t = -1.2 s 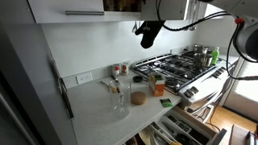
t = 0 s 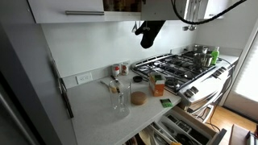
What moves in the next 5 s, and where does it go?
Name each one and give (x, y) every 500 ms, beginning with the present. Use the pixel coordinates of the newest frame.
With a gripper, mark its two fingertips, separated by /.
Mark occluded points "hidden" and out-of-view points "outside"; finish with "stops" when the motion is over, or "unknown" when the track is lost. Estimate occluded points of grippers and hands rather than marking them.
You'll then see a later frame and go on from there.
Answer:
thin metal probe with black handle: hidden hidden hidden (135, 1) (136, 17) (136, 33) (133, 42) (133, 61) (131, 72) (125, 75) (124, 83)
gripper: outside outside outside outside (150, 2)/(150, 3) (148, 23)/(149, 24) (144, 24)/(145, 25) (142, 44)/(143, 46) (137, 55)/(138, 56) (130, 58)/(131, 60) (129, 68)/(129, 70)

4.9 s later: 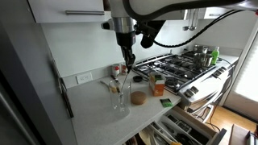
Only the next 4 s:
thin metal probe with black handle: (124, 82) (123, 87) (122, 90) (122, 92) (121, 94) (121, 94) (122, 96) stops
gripper: (129, 67)/(130, 69) (128, 72)/(129, 74) (127, 76)/(128, 78) (126, 79)/(126, 80) (125, 80)/(125, 81) (125, 82)/(126, 83) (124, 79)/(126, 84) (124, 69)/(127, 77) (126, 53)/(122, 60)

